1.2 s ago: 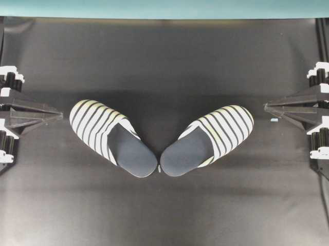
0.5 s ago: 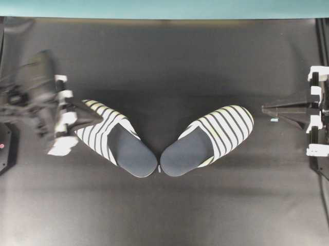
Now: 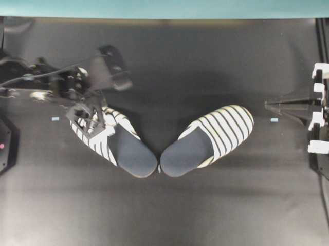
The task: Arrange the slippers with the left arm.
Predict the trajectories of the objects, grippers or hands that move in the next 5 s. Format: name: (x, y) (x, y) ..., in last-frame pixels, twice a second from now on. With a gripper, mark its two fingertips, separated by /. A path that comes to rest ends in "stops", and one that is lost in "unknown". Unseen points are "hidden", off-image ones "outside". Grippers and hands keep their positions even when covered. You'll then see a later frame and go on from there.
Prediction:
striped slipper: (112, 137) (112, 137) (112, 136) (126, 128) (137, 130) (138, 135) (137, 137) stops
robot's left gripper: (105, 97)/(118, 122) (104, 102)/(120, 127) (106, 109)/(113, 120) (127, 101)/(128, 105) (142, 107)/(142, 111) (146, 111)/(146, 115) (146, 112)/(145, 127) (161, 109)/(151, 141) (216, 115)/(198, 144) (228, 120)/(211, 143) (220, 130)/(218, 133)
robot's right gripper: (269, 109)/(269, 104) (271, 110)/(271, 106) (271, 112)/(271, 108) (273, 112)/(273, 107) (274, 113)/(274, 108) stops

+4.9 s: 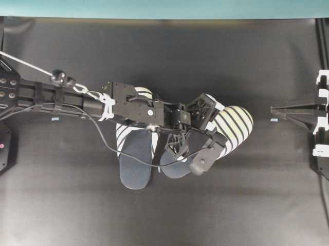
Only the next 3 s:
striped slipper: (208, 141) (207, 142) (190, 132) (183, 129) (182, 131) (184, 136) (184, 136)
robot's left gripper: (221, 130)/(219, 133) (225, 118)/(224, 121) (191, 107)/(192, 111) (188, 106)/(188, 110) (187, 109)/(187, 113) (186, 101)/(188, 134) (187, 103)/(187, 138)

